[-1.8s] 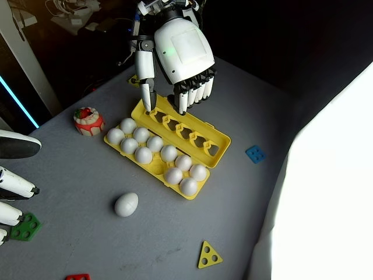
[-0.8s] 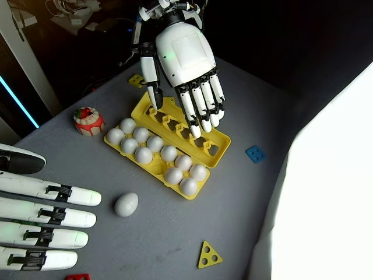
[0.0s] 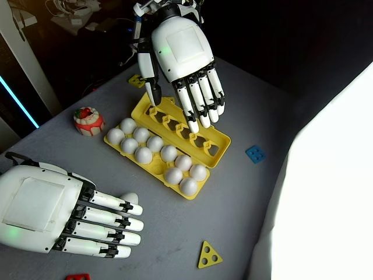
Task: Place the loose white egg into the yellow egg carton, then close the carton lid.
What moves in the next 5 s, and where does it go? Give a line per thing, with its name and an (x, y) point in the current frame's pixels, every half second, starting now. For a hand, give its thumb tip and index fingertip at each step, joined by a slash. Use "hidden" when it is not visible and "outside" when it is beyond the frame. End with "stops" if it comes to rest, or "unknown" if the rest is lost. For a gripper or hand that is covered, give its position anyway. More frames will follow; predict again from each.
white egg: (126, 205) hidden hidden hidden (126, 205) (126, 205) (127, 203) (138, 186) (151, 160) (156, 153) (159, 157)
left robot hand: (96, 188)/(142, 211) (111, 182)/(159, 193) (115, 188)/(157, 200) (119, 193)/(155, 206) (121, 196)/(156, 210) (121, 195)/(156, 210) (121, 195)/(153, 208) (132, 178)/(164, 190) (143, 151)/(175, 164) (150, 143)/(179, 160) (155, 148)/(180, 170)
right robot hand: (156, 106)/(195, 132) (163, 101)/(203, 128) (158, 104)/(196, 132) (156, 106)/(193, 134) (162, 103)/(200, 129) (165, 102)/(204, 126) (163, 102)/(203, 128) (163, 103)/(200, 129) (172, 103)/(209, 128) (176, 102)/(214, 127) (176, 102)/(214, 127)

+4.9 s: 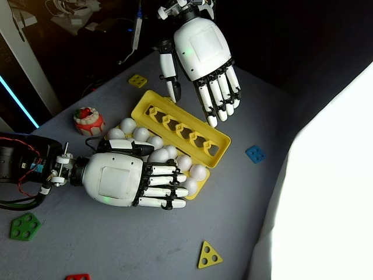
white egg: (158, 158) (161, 155) (162, 156) (159, 166) stops
left robot hand: (154, 149)/(179, 170) (157, 145)/(182, 167) (161, 141)/(187, 164) (157, 139)/(193, 175) (140, 144)/(180, 194) (95, 157)/(125, 197) (63, 172)/(98, 218) (51, 173)/(89, 219) (56, 158)/(96, 203) stops
right robot hand: (176, 102)/(214, 127) (175, 102)/(213, 126) (175, 102)/(213, 126) (176, 102)/(213, 126) (178, 104)/(216, 126) (186, 105)/(223, 122) (193, 107)/(219, 120) (197, 110)/(213, 121) (196, 113)/(209, 123) (196, 115)/(205, 124) (195, 117)/(203, 125)

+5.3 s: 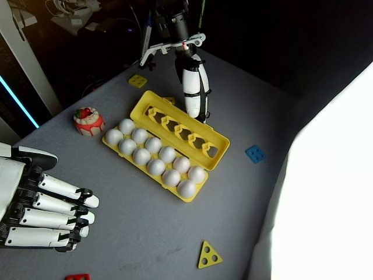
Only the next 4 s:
white egg: (156, 167) (147, 174) (146, 174) hidden hidden hidden hidden hidden hidden
yellow egg carton: (166, 146) (161, 152) (154, 157) (151, 162) (147, 164) stops
left robot hand: (57, 160)/(99, 202) (58, 159)/(99, 202) (58, 158)/(100, 202) (58, 158)/(99, 202) (58, 158)/(99, 202) (58, 158)/(99, 203) (59, 158)/(93, 202) (60, 157)/(78, 197) (61, 156)/(60, 196)
right robot hand: (194, 117)/(202, 125) (190, 118)/(201, 136) (155, 117)/(176, 143) (112, 118)/(139, 146) (93, 121)/(123, 150) (96, 121)/(130, 151) (124, 114)/(159, 143) (155, 105)/(190, 123) (152, 101)/(188, 106)

